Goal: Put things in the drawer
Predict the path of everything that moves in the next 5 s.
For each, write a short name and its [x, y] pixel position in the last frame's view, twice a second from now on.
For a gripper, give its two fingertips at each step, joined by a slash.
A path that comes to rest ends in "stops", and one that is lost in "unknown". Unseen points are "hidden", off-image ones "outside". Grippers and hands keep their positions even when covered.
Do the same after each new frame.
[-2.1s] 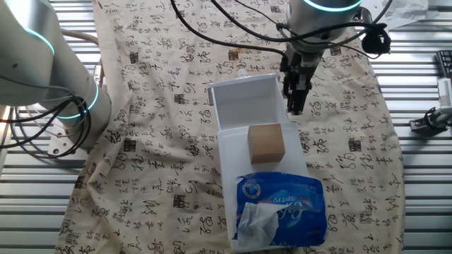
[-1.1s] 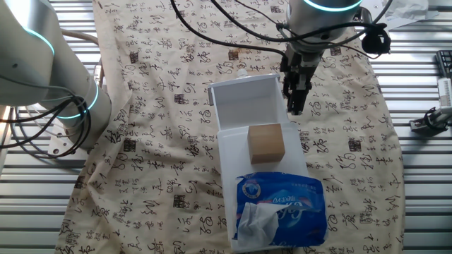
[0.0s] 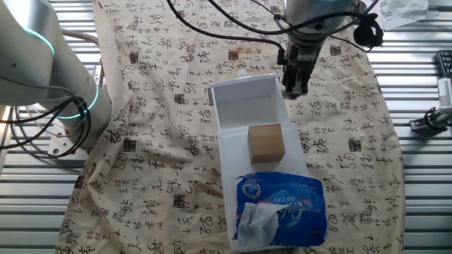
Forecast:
gripper: [290, 86]/[289, 96] [289, 91]/[289, 91] [290, 91]/[290, 91] [290, 91]/[290, 91] [290, 90]/[290, 90] [290, 90]/[290, 90] [294, 82]/[294, 82] [289, 84]/[289, 84] [276, 92]/[276, 92] [268, 100]/[268, 100] [268, 112]/[268, 112]

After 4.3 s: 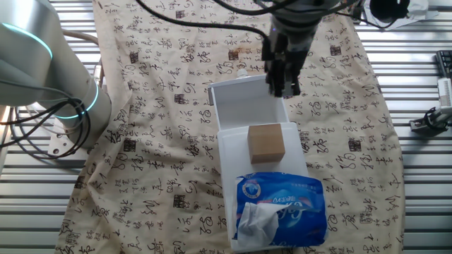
gripper: [273, 94]/[273, 94] [267, 105]/[267, 105] [272, 114]/[272, 114] [271, 115]/[271, 115] [272, 116]/[272, 116] [273, 116]/[273, 116] [271, 115]/[271, 115] [272, 116]/[272, 116] [275, 126]/[275, 126] [278, 135]/[278, 135] [277, 136]/[277, 136]

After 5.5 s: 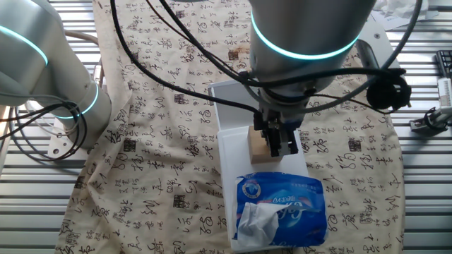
wooden block: [266, 143] [266, 143] [266, 143] [266, 143] [266, 143] [266, 143] [266, 143] [266, 143] [266, 144] [267, 141] [267, 133]
gripper: [271, 139]/[271, 139] [273, 139]/[273, 139] [272, 138]/[272, 140] [270, 127]/[275, 150] [269, 118]/[278, 156] [271, 119]/[279, 157] [271, 119]/[279, 157] [268, 121]/[276, 159] [270, 126]/[275, 155] [270, 124]/[275, 151] [271, 114]/[274, 140]

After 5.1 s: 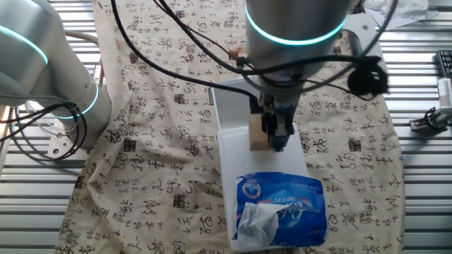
wooden block: [267, 131] [270, 119] [269, 111] [269, 105] [270, 103] [271, 101] stops
gripper: [271, 112]/[274, 139] [274, 101]/[276, 127] [274, 92]/[274, 116] [271, 88]/[273, 112] [272, 85]/[276, 109] stops

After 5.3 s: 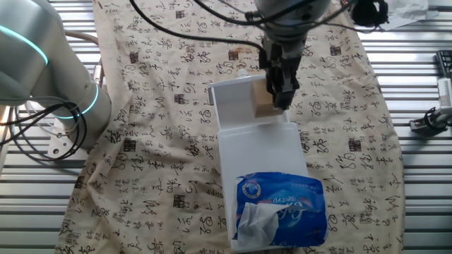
wooden block: [269, 97] [267, 99] [265, 100] [264, 101] [264, 104] [264, 107] [264, 109] [264, 110] stops
gripper: [271, 80]/[277, 103] [268, 81]/[274, 104] [268, 83]/[274, 106] [267, 85]/[272, 108] [265, 90]/[269, 112] [265, 91]/[269, 113] [265, 92]/[269, 114] [265, 94]/[270, 116] [265, 95]/[270, 116] stops

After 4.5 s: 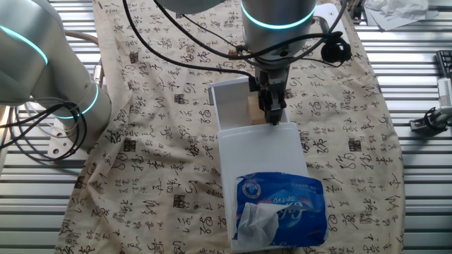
gripper: [265, 97]/[270, 118] [265, 98]/[270, 119] [264, 99]/[269, 120] [265, 99]/[269, 120] [265, 99]/[269, 120] [265, 99]/[270, 120] [265, 98]/[270, 120] [265, 92]/[271, 115] [265, 83]/[270, 106] [266, 72]/[269, 91] [265, 64]/[265, 67]

